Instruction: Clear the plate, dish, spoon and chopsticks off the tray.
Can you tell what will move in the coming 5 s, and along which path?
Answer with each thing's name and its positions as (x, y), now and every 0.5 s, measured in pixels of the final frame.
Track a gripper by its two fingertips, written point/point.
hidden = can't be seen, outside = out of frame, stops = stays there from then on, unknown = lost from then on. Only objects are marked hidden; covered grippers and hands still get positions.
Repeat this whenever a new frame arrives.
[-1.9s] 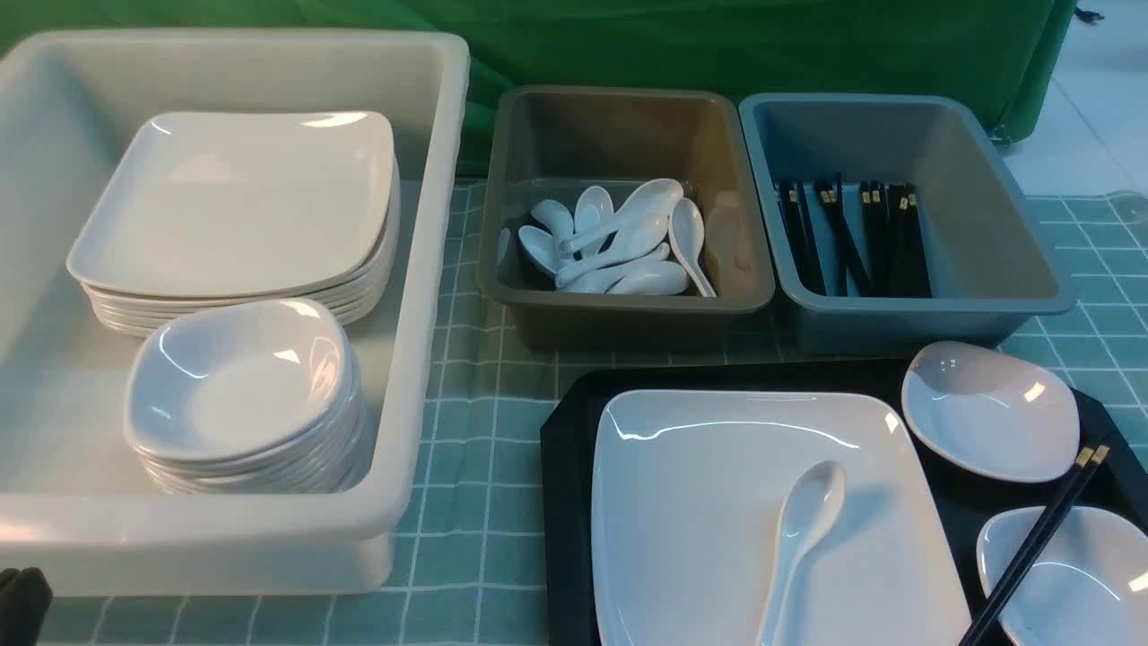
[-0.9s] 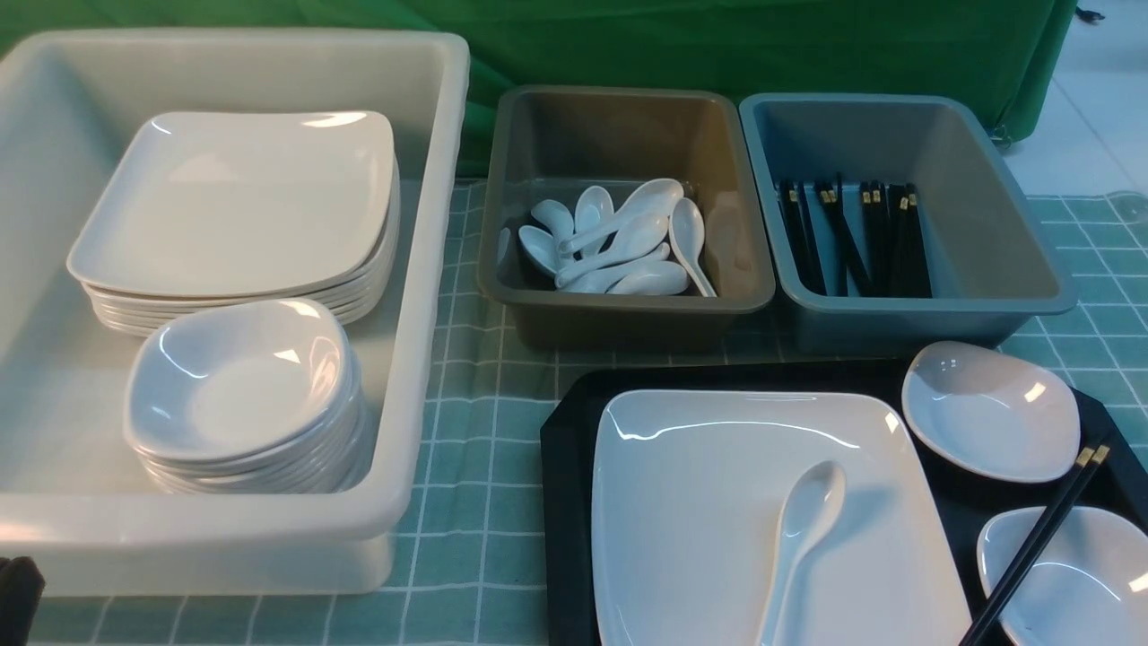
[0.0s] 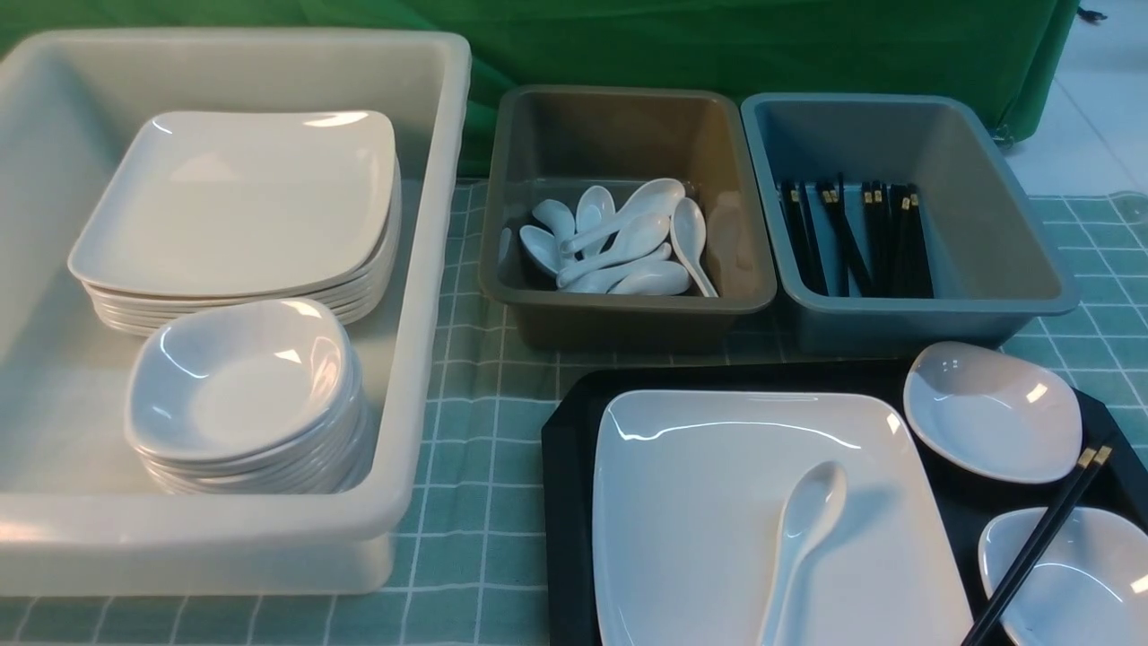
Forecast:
black chopsticks: (1031, 553) (1031, 553) (1031, 553) (1030, 558) (1070, 554) (1118, 492) (1060, 271) (934, 198) (882, 237) stops
robot's left gripper: outside (40, 432)/(44, 431) (241, 546)/(241, 546) (268, 588)/(268, 588) (254, 573)/(254, 573) (253, 575)/(253, 575) (276, 514)/(276, 514) (276, 509)/(276, 509) (370, 501)/(370, 501) (715, 556)/(722, 561) (751, 587)/(822, 632)
robot's right gripper: outside outside (1095, 528)/(1146, 546) (1004, 528)/(1076, 558) (1046, 551)/(1064, 557) (1087, 526)/(1108, 533) (1064, 196)/(1082, 203) (896, 136)/(927, 155) (1067, 130)/(1075, 130) outside outside

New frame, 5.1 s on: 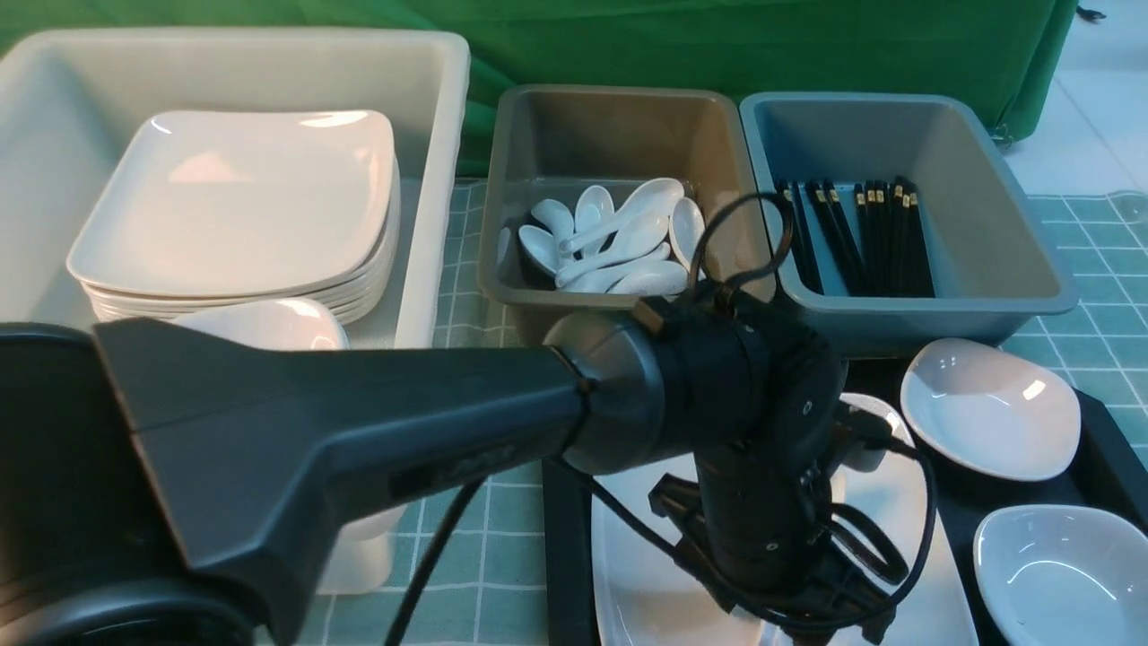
white soup spoon: (800, 547) (796, 540) (764, 144) (640, 233) (649, 246) (653, 244) (653, 244) (653, 244) (653, 244) hidden (653, 244)
small white dish: (1069, 580) (1069, 580) (1069, 580) (1069, 580) (1069, 580) (1069, 580) (1091, 531) (845, 224) (357, 225) (221, 328) (226, 359)
robot's left gripper: (745, 600)/(810, 641) (752, 608)/(755, 610) (719, 216)/(723, 217) (610, 158)/(658, 164) (559, 139)/(561, 139) (375, 176)/(377, 176) (79, 257)/(82, 257) outside outside outside outside
robot's right gripper: outside outside outside outside (1032, 643)/(1108, 609) outside/(1062, 644) (1057, 547)/(1068, 542) (821, 239)/(830, 234) (255, 272)/(263, 262) (188, 400)/(217, 347) (325, 355)/(380, 257)

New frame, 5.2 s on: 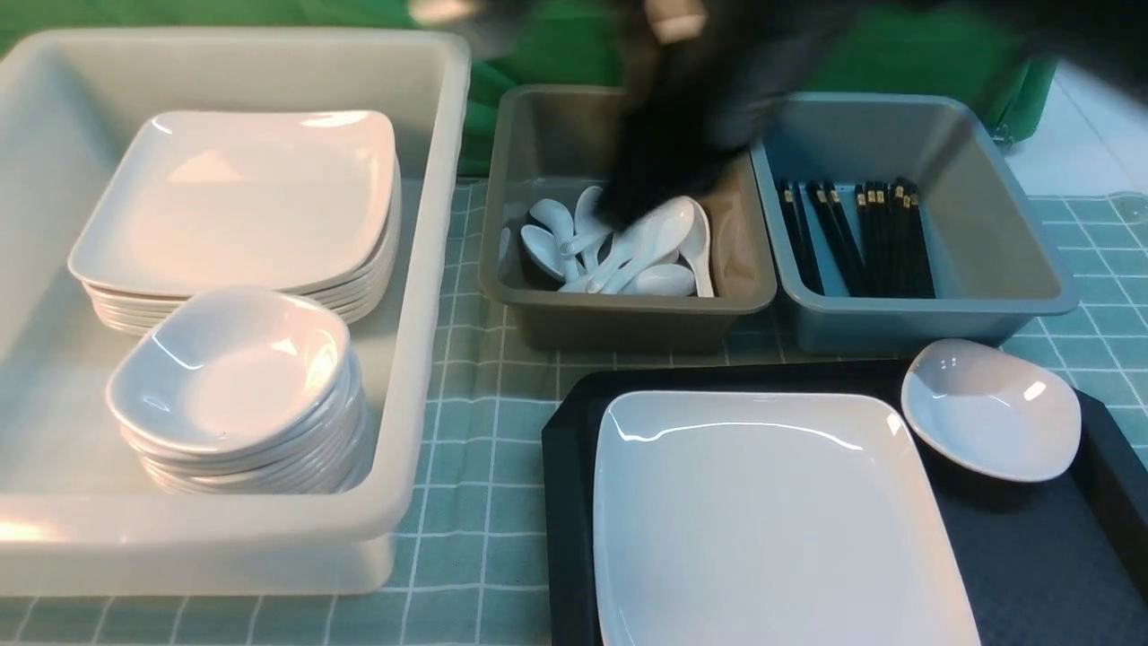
small white dish: (990, 411) (990, 411) (1009, 416) (1028, 422) (743, 303) (459, 185) (351, 219) (287, 292) (222, 364) stops
robot's left gripper: outside (161, 298)/(161, 298) (265, 392)/(265, 392) (261, 385)/(261, 385) (222, 399)/(222, 399) (26, 362)/(28, 361) outside outside outside (56, 447)/(58, 447) (45, 460)/(47, 460)
robot's right gripper: (652, 177)/(669, 155) (1036, 469)/(1104, 431) (973, 484)/(1033, 446) (960, 463)/(976, 451) (970, 386)/(978, 381) (481, 177)/(488, 169) (211, 359)/(216, 350) (184, 441)/(234, 357) (864, 152)/(867, 150) (922, 429)/(987, 431) (874, 458)/(903, 455)

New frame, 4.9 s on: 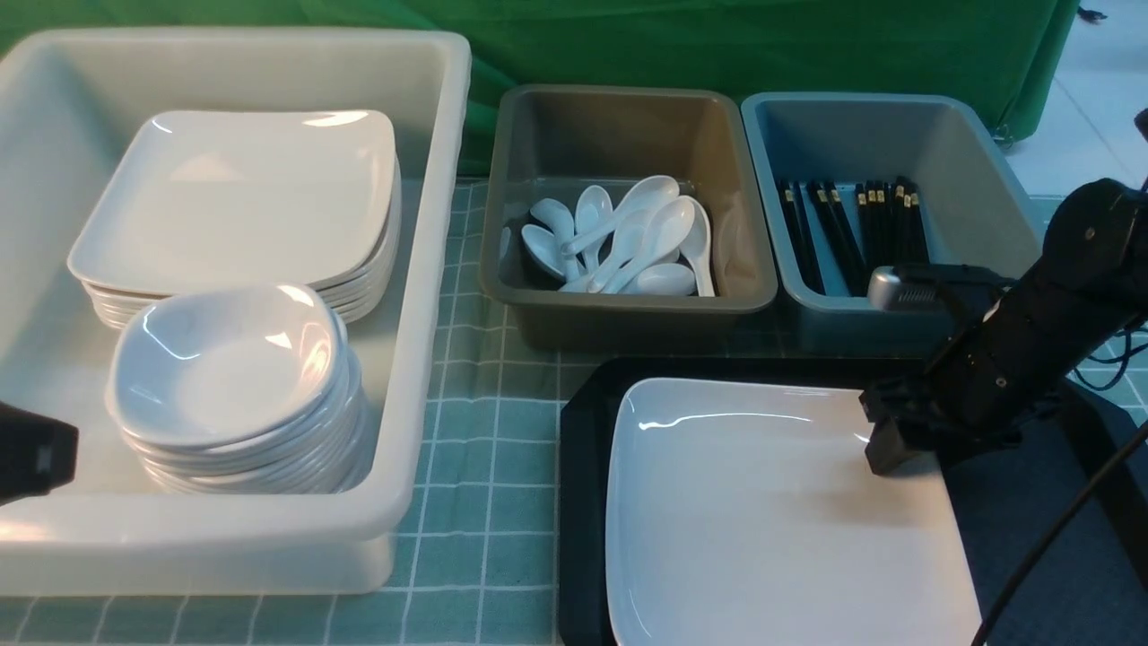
white square plate: (789, 519) (799, 520) (875, 517) (899, 521) (900, 522) (904, 524) (934, 534) (936, 518) (936, 495) (921, 473) (875, 383)
robot's left gripper: (46, 454)/(48, 454) (36, 459)/(38, 459) (165, 461)/(167, 461) (450, 488)/(452, 488) (683, 405)/(701, 407) (697, 398)/(774, 409) (749, 432)/(779, 435) (773, 422)/(784, 423) (798, 361)/(800, 361) (805, 326)/(808, 326) (747, 235)/(751, 234)
robot's right gripper: (870, 461)/(925, 459) (896, 427)/(915, 426) (1014, 441)/(1031, 442) (1015, 446)/(1090, 448) outside outside outside outside outside outside outside

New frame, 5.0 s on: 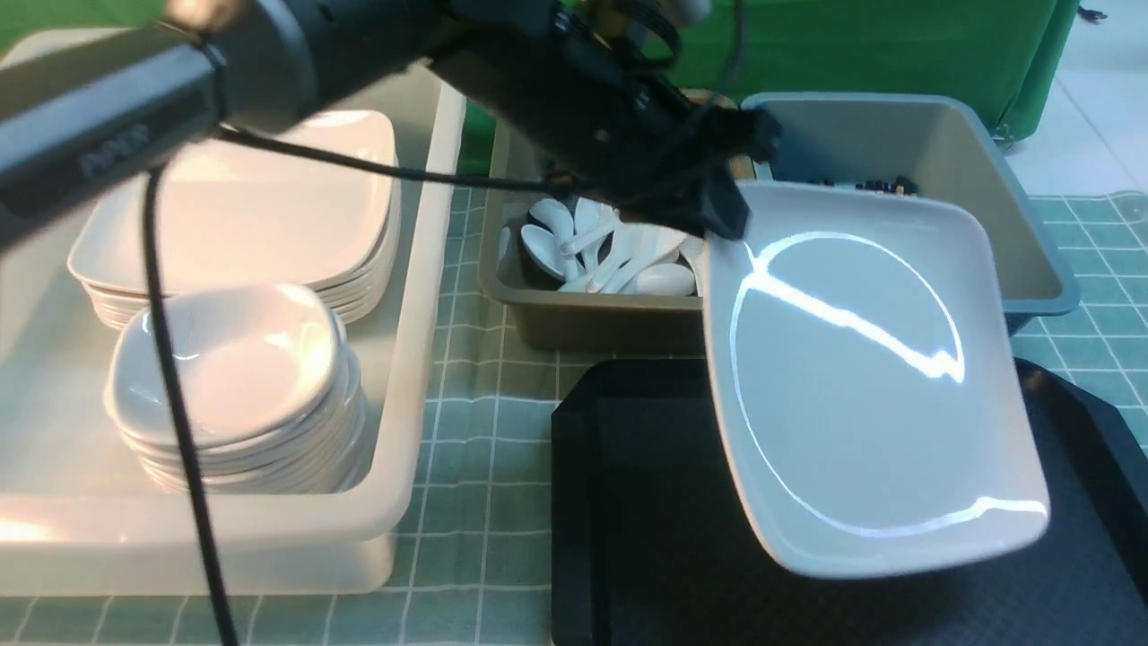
white square plate: (872, 377) (584, 149) (250, 37) (197, 96) (213, 144) (229, 179) (239, 199) stops
robot's left gripper: (734, 224)/(737, 223) outside outside (10, 41)/(14, 38) (32, 111)/(45, 102) (46, 254)/(99, 226) (53, 210)/(87, 194) outside outside (63, 596)/(65, 597) outside

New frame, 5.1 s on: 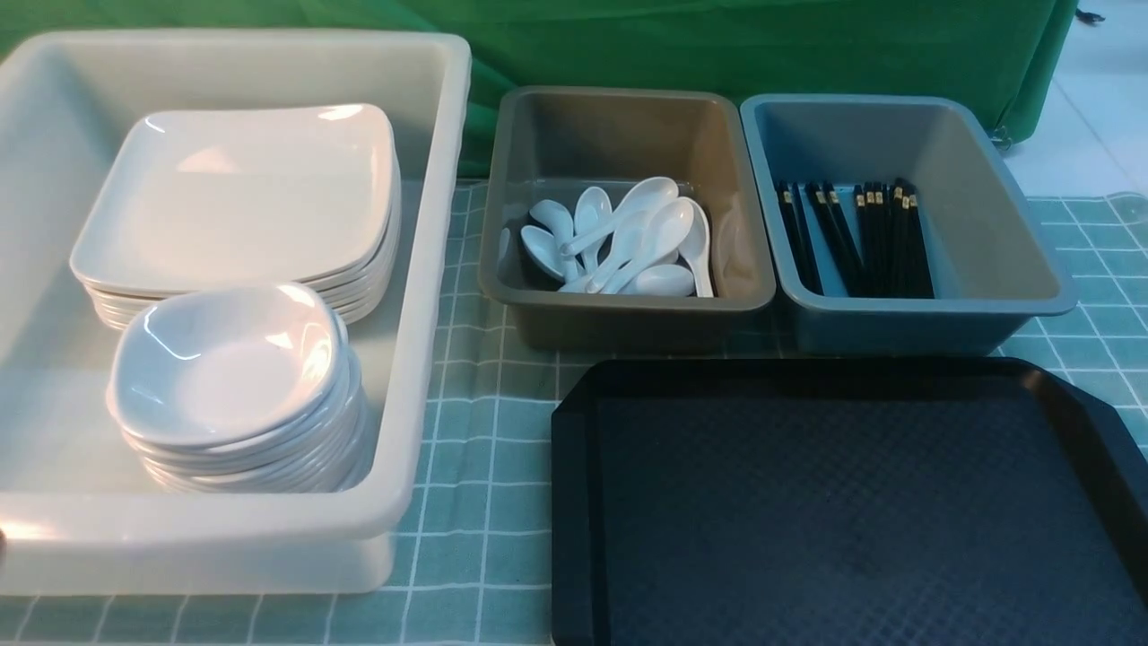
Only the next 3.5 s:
robot's left gripper: outside (26, 586)/(30, 586) stops

